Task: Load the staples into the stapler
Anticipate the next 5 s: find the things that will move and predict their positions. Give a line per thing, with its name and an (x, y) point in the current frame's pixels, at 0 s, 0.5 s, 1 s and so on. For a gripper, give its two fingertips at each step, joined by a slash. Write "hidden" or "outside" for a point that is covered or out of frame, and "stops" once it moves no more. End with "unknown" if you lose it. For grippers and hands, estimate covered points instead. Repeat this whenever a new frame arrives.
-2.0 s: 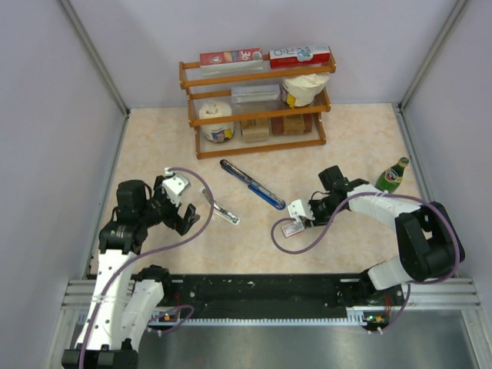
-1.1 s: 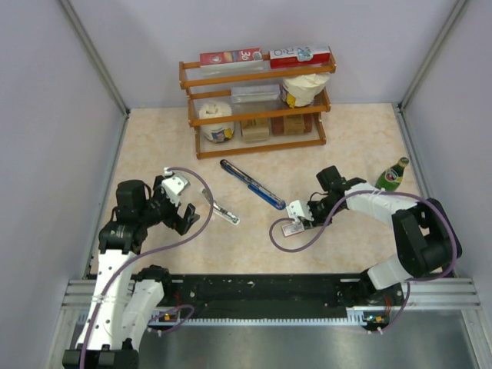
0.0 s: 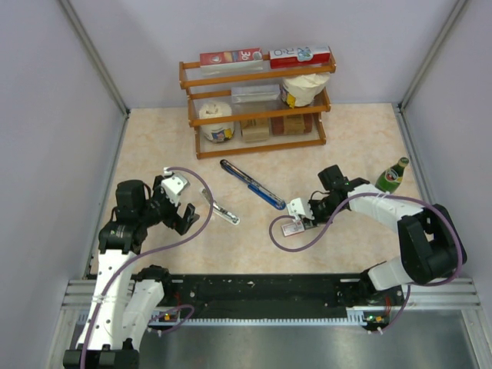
robot's right gripper: (308, 225)/(307, 222) (308, 226)/(307, 221) (309, 226)/(308, 222) (309, 226)/(308, 225) (309, 226)/(308, 224) (309, 221)/(309, 220) (310, 206)/(310, 205) (314, 189)/(314, 188) (314, 191)/(315, 189) stops

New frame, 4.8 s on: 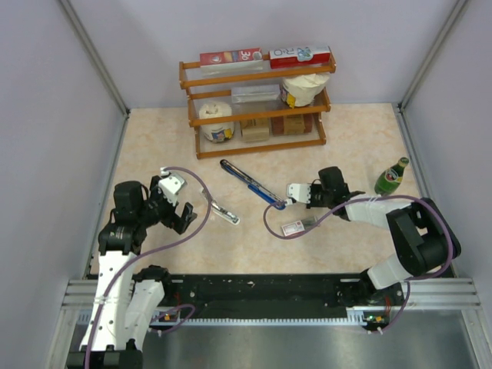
robot's right gripper: (315, 193)/(315, 192) (315, 196)/(315, 192) (314, 199)/(314, 194) (312, 203)/(312, 199) (309, 218)/(309, 216) (308, 225)/(308, 222) (308, 223)/(307, 219) stops

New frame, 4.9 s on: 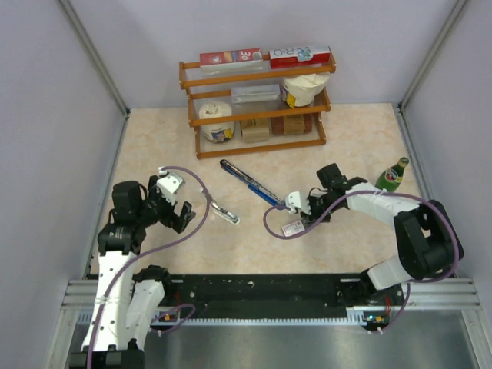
robot's left gripper: (174, 196)/(195, 213) (173, 196)/(194, 213) (171, 197)/(193, 213) (168, 195)/(190, 211) (167, 195)/(189, 211) (164, 194)/(188, 209) stops
robot's right gripper: (307, 222)/(306, 220) (304, 215)/(303, 213) (276, 198)/(276, 196) (241, 196)/(242, 194) (236, 206)/(237, 205) (233, 214)/(234, 212) stops

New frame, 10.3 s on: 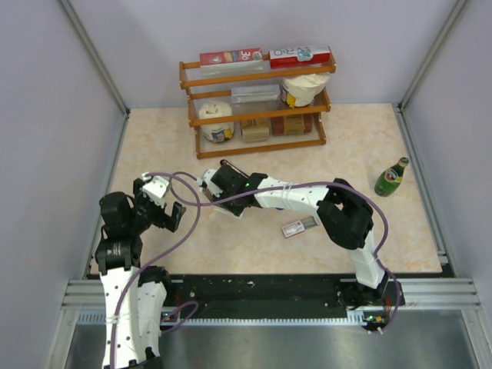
robot's right gripper: (231, 210)/(233, 207) (230, 208)/(232, 203) (229, 204)/(232, 200) (227, 206)/(229, 202) (227, 209)/(228, 205) (227, 207)/(228, 205) (227, 208)/(227, 207) (229, 209)/(229, 209) (230, 208)/(231, 207) (230, 202)/(231, 199) (249, 197)/(251, 192)

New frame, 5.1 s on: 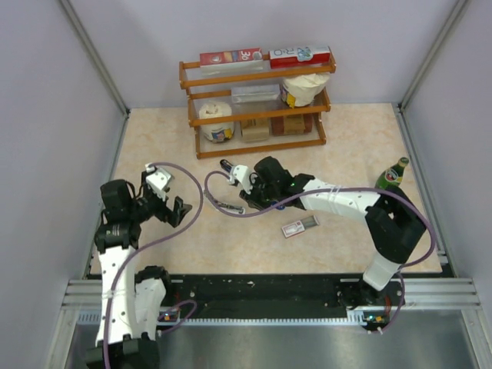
robot's left gripper: (171, 189)/(191, 206) (176, 181)/(194, 192) (183, 183)/(200, 191) (188, 184)/(202, 192) (191, 185)/(203, 191) (192, 185)/(204, 191) (194, 184)/(205, 190) (198, 186)/(206, 191) (201, 188)/(208, 193) (205, 191)/(211, 195) (196, 189)/(204, 194)
robot's right gripper: (249, 206)/(251, 200) (241, 211)/(243, 205) (237, 213)/(238, 206) (234, 211)/(236, 205) (234, 210)/(236, 204) (234, 207)/(236, 200) (234, 207)/(236, 201) (235, 207)/(236, 204) stops

